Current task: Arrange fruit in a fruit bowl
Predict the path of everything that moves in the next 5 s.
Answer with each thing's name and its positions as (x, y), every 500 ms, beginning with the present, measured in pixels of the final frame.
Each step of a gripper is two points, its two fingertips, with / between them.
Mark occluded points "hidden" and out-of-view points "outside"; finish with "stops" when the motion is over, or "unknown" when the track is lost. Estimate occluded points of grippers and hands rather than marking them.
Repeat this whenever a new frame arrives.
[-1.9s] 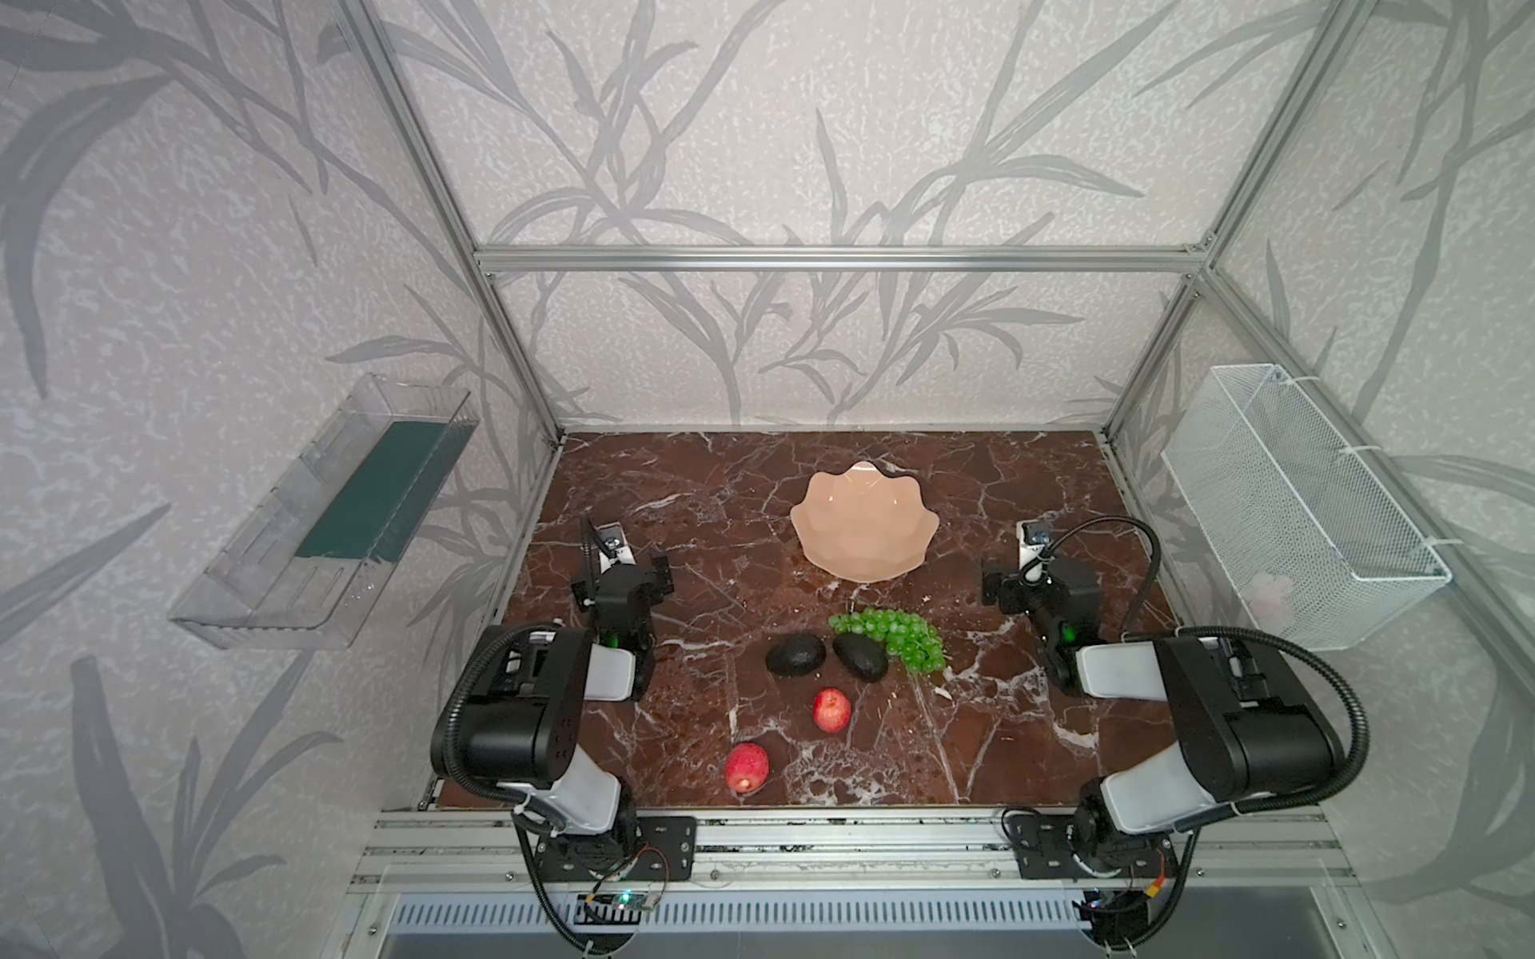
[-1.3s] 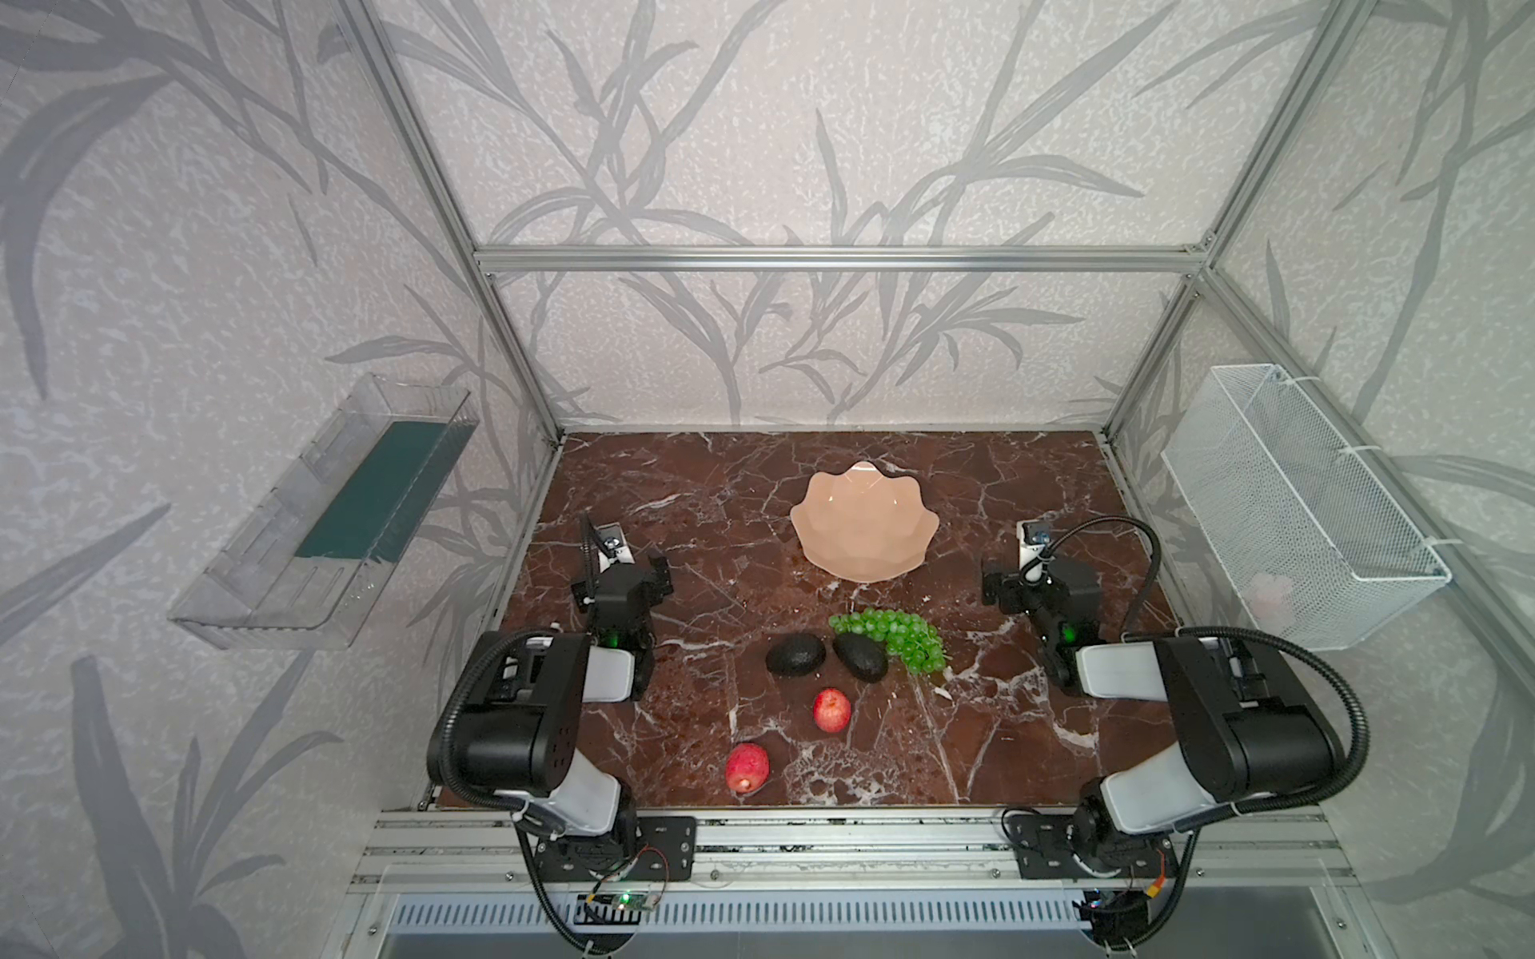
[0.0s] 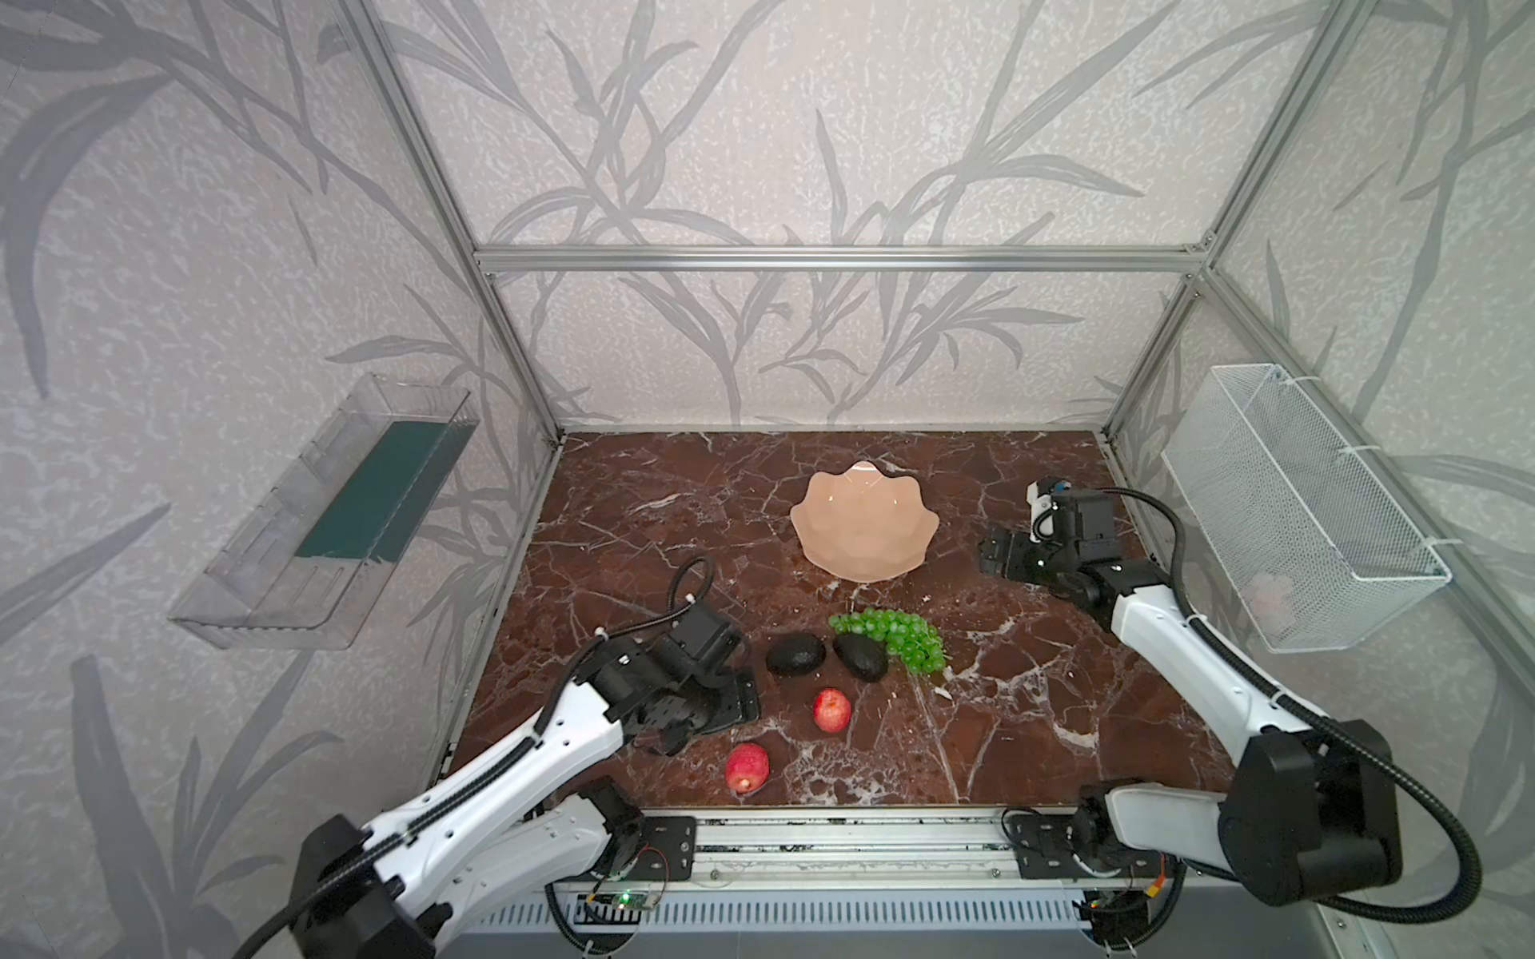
red pomegranate: (748, 767) (749, 765) (766, 715) (839, 513) (844, 532) stops
robot's left gripper: (706, 729)/(761, 710) (722, 766)/(775, 751) (756, 708)/(785, 701) (834, 506)/(859, 503) (838, 527)/(862, 524) (839, 531)/(862, 528) (839, 530)/(874, 523) (762, 479)/(806, 464) (605, 545)/(659, 512) (588, 556)/(642, 520) (590, 559)/(644, 524)
robot's right gripper: (976, 544)/(1029, 554) (978, 546)/(1031, 556) (979, 552)/(1032, 564) (987, 560)/(1042, 571) (989, 574)/(1045, 586) (989, 575)/(1044, 587) (981, 579)/(1038, 585) (869, 675)/(916, 638) (825, 722)/(868, 686) (815, 734)/(852, 708) (824, 717)/(847, 700)

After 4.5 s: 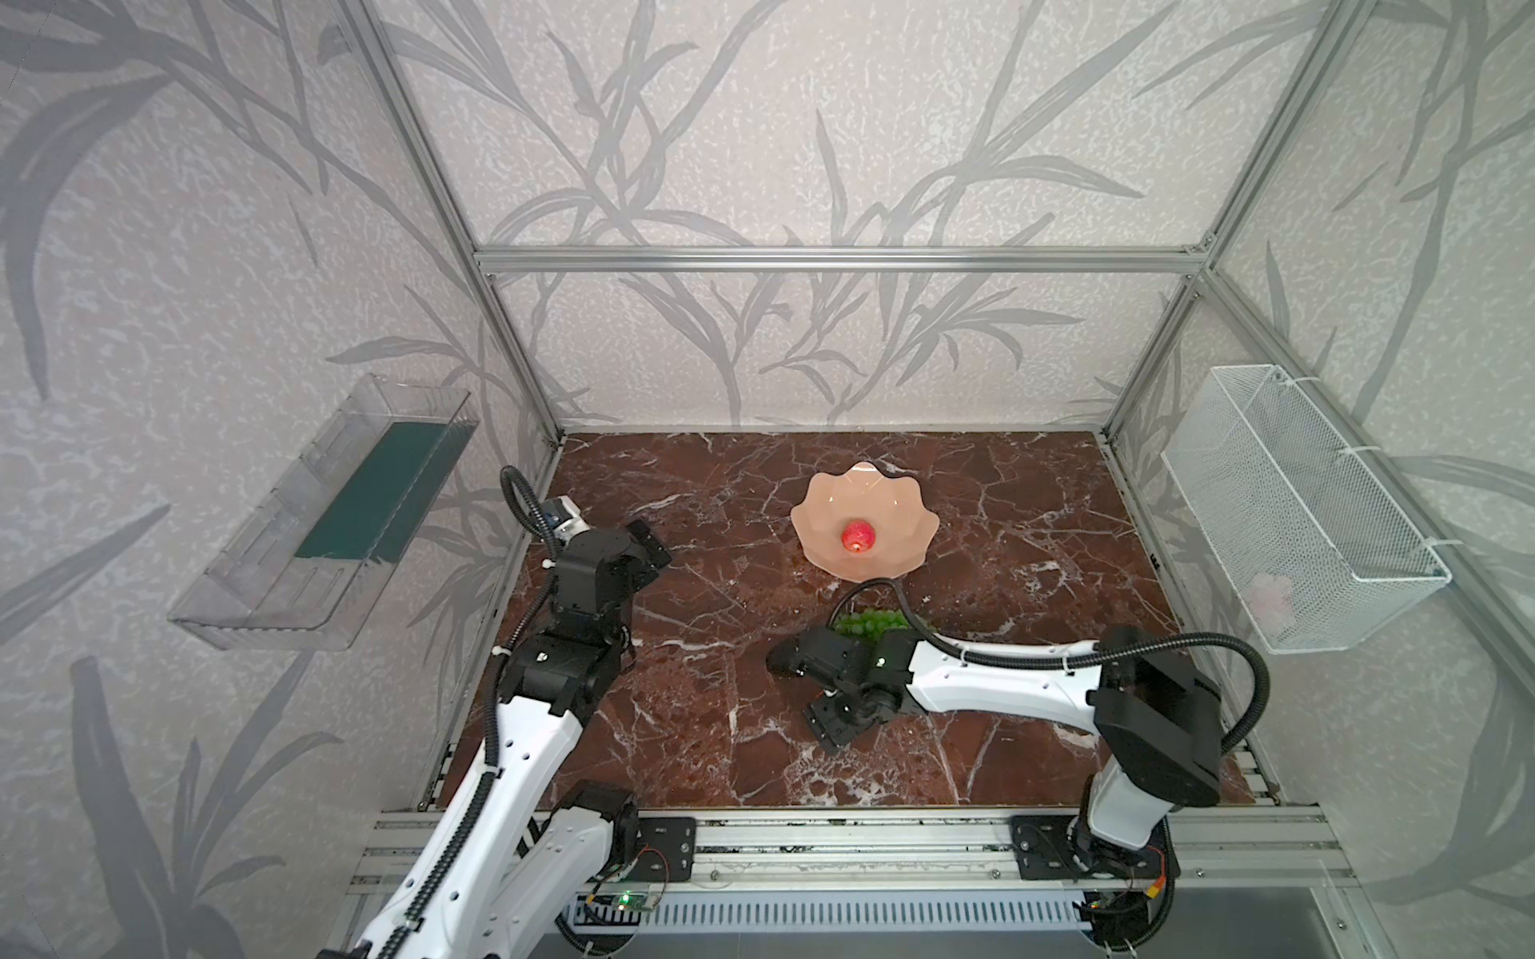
dark avocado: (794, 652) (794, 652) (794, 652) (794, 652) (794, 652) (794, 652) (794, 652) (792, 654) (789, 632) (827, 561) (838, 541)
robot's left gripper: (588, 556)/(642, 520) (590, 559)/(644, 524) (591, 561)/(645, 526) (603, 578)/(657, 546) (640, 594)/(693, 571) (691, 611)/(737, 597) (748, 647)/(797, 651) (769, 650)/(821, 658) (777, 639)/(808, 643) (836, 514)/(867, 516) (828, 537)/(861, 536)
robot's right gripper: (815, 734)/(852, 708) (824, 717)/(847, 700) (879, 573)/(904, 567) (877, 544)/(900, 540) (868, 542)/(897, 536) (875, 517)/(914, 513) (918, 551)/(971, 549) (929, 543)/(982, 543) (933, 539)/(986, 540) (939, 549)/(993, 551) (942, 568)/(995, 572)

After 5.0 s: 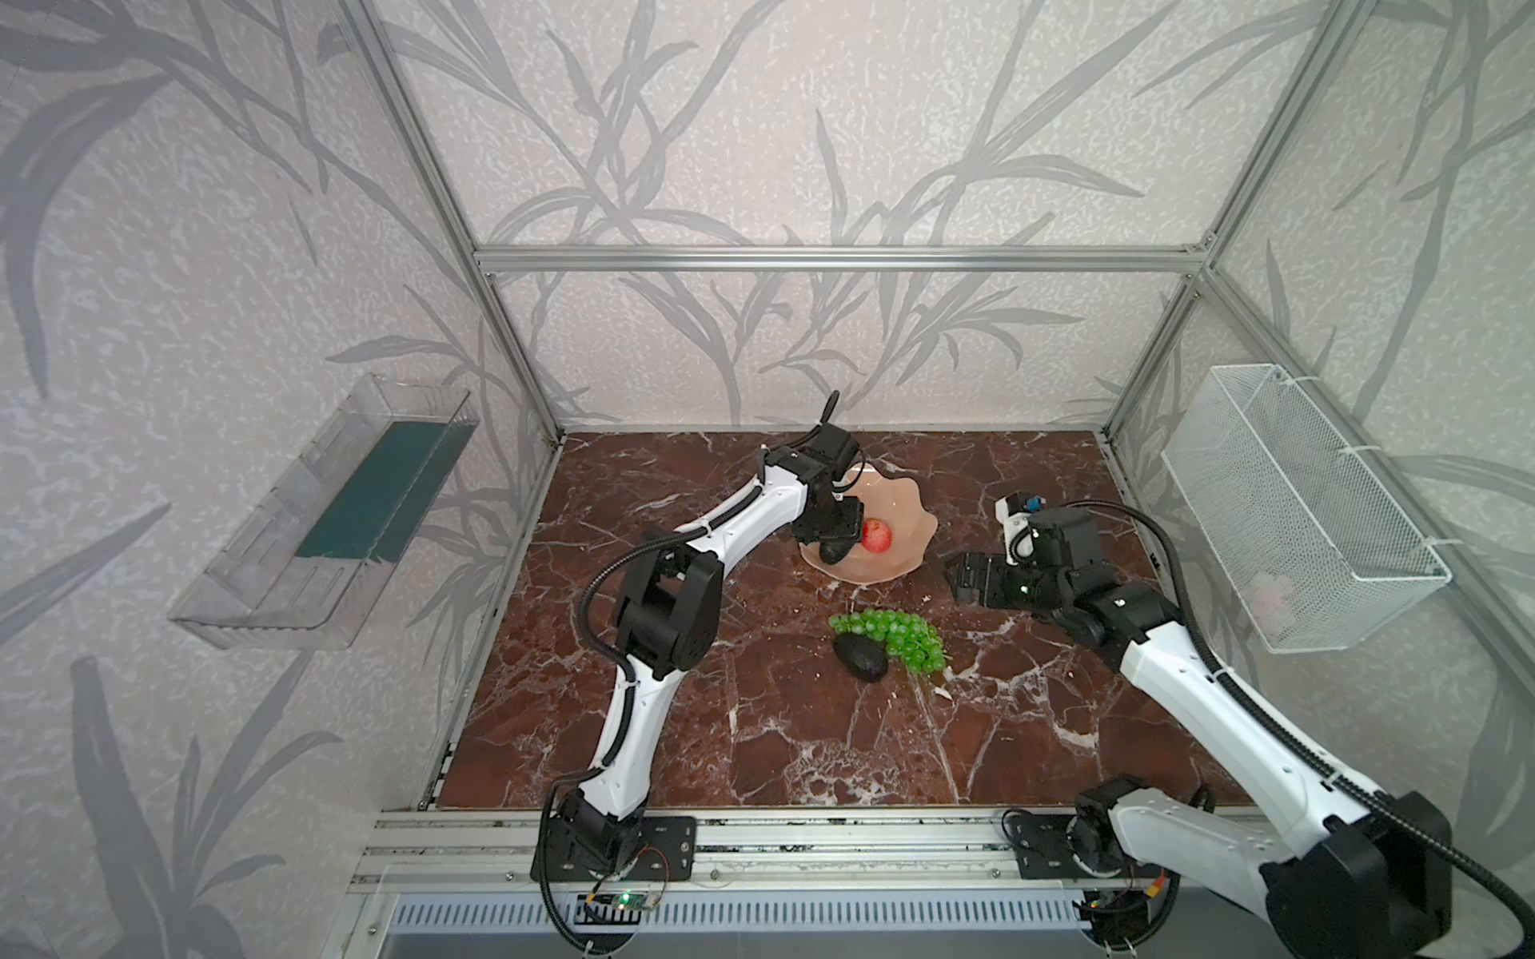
dark avocado: (861, 655) (861, 655) (861, 655) (859, 655) (855, 655) (851, 630) (850, 563) (851, 545) stops
robot's left gripper: (828, 538)/(860, 537) (828, 529)/(868, 527) (730, 483)/(776, 467) (633, 527)/(685, 497) (623, 530)/(674, 498) stops
robot's right gripper: (942, 568)/(995, 571) (938, 574)/(988, 577) (865, 663)/(909, 632) (841, 673)/(877, 643) (842, 673)/(871, 651) (836, 655)/(859, 640) (863, 546)/(888, 538) (841, 552)/(862, 540) (836, 555)/(865, 538) (892, 610)/(935, 589) (892, 653)/(936, 636)

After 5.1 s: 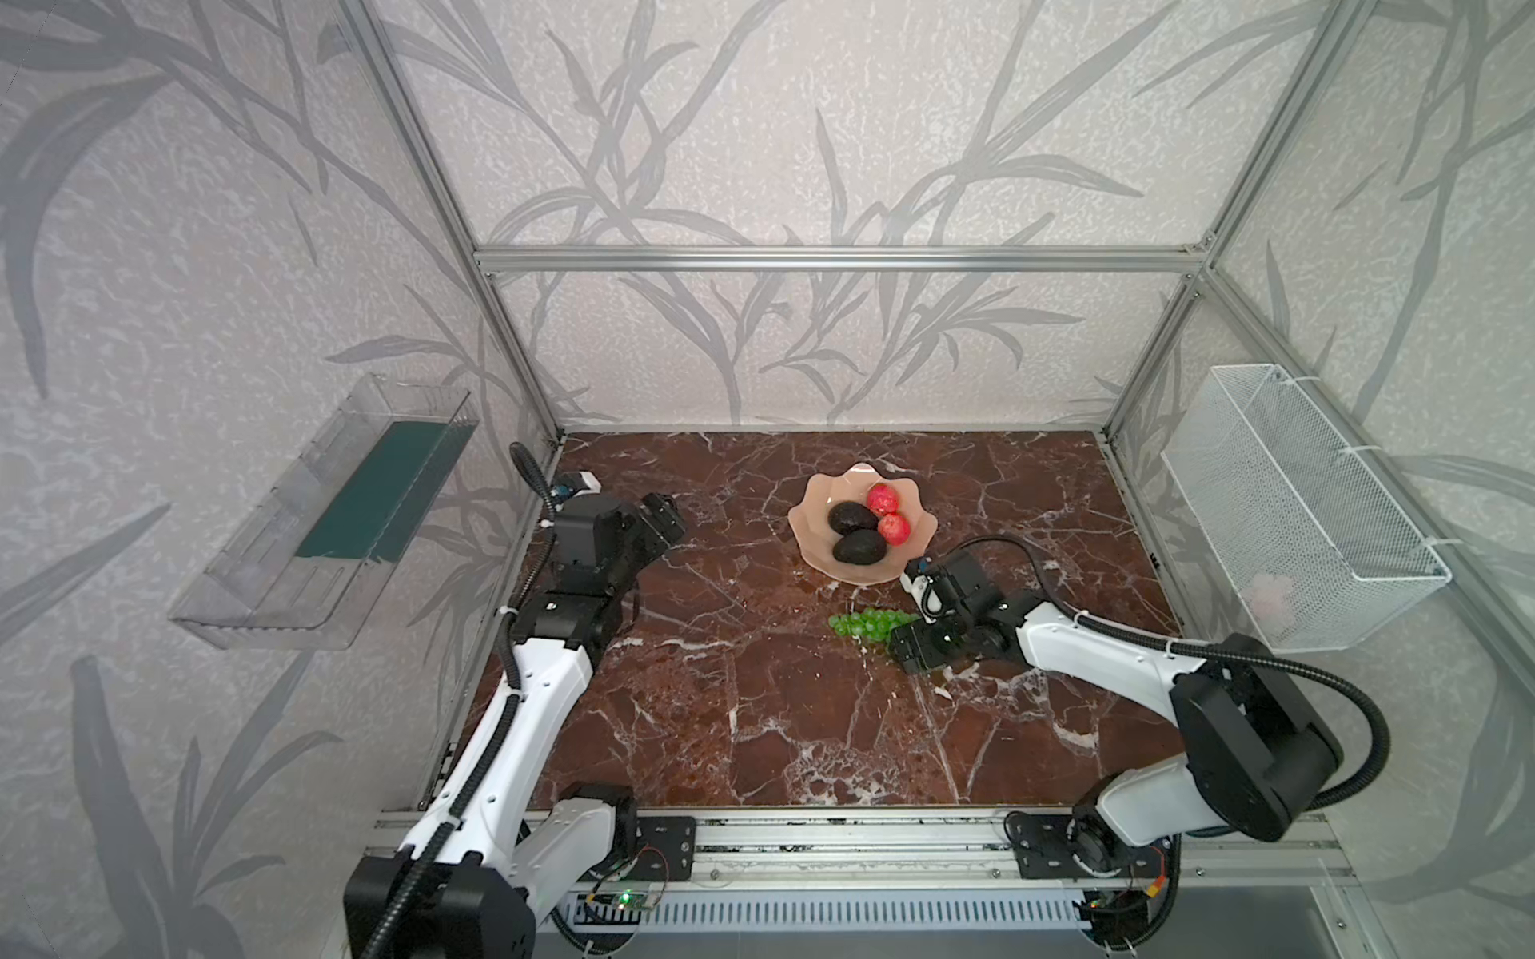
green grape bunch: (897, 638) (875, 628) (874, 627) (874, 626) (878, 623) (880, 608) (864, 540) stops
robot's right gripper: (888, 653)/(931, 637) (896, 641)/(911, 635) (906, 626)/(941, 611) (866, 631)/(907, 612) (871, 624)/(887, 617) (879, 609)/(888, 604) (860, 524)/(871, 520) (844, 535)/(870, 526) (838, 523)/(877, 515) (841, 494)/(868, 497) (871, 472)/(906, 468)

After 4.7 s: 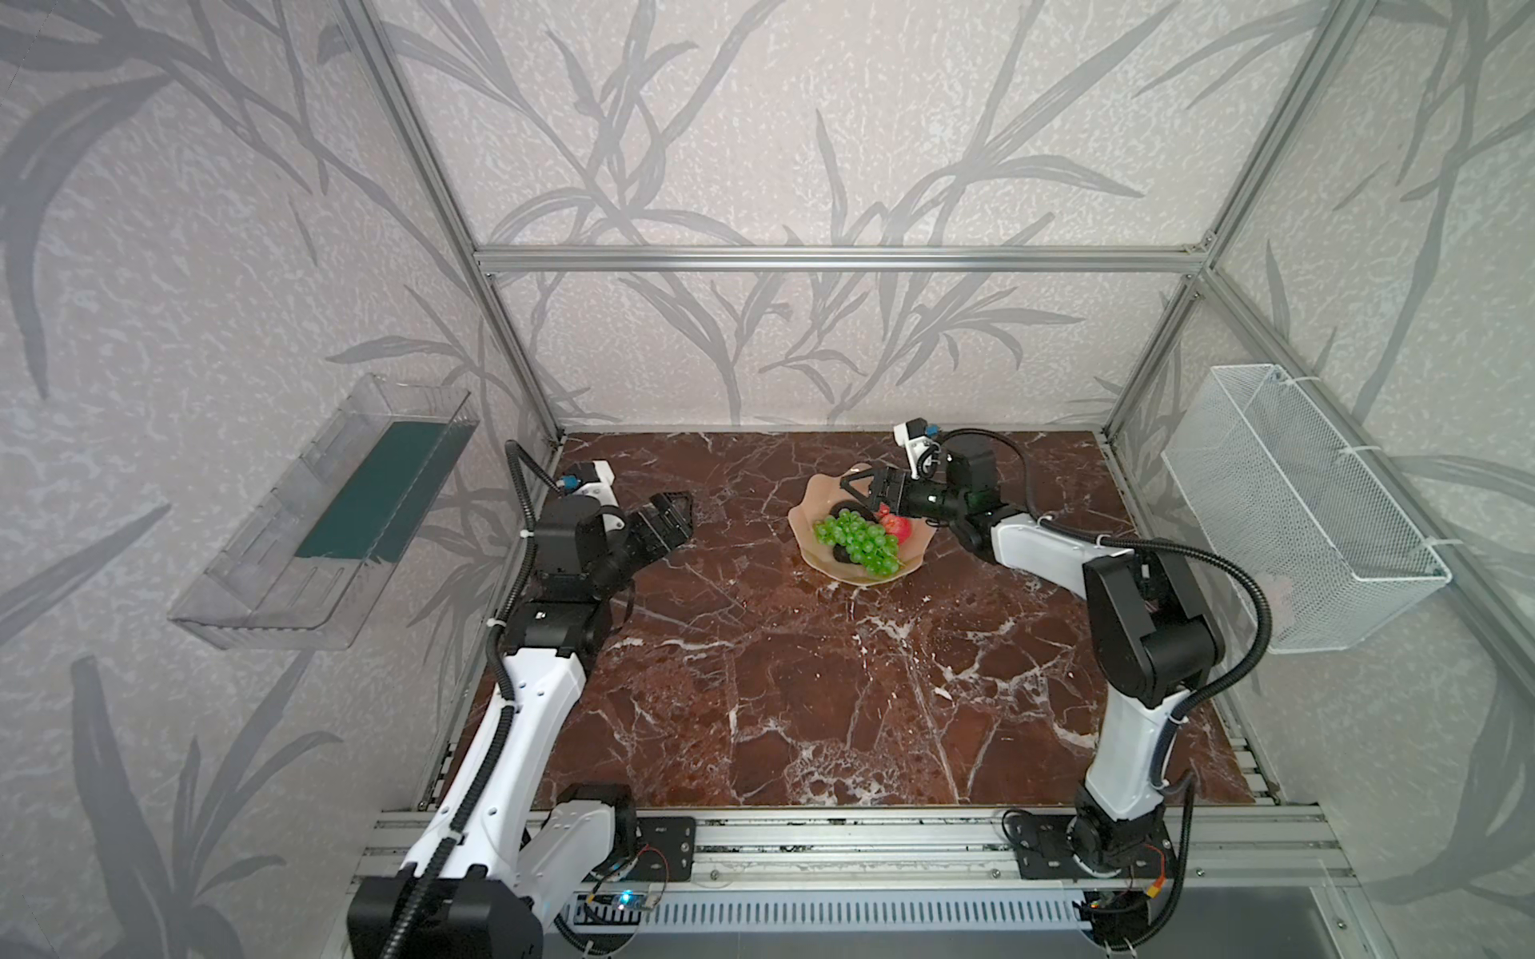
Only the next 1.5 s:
robot's left gripper: (645, 521)/(690, 497) (581, 544)/(641, 521) (568, 581)/(627, 558) (591, 573)/(648, 560)
robot's right gripper: (841, 483)/(865, 488) (938, 489)/(987, 485) (1017, 563)/(1076, 569) (987, 567)/(1043, 562)

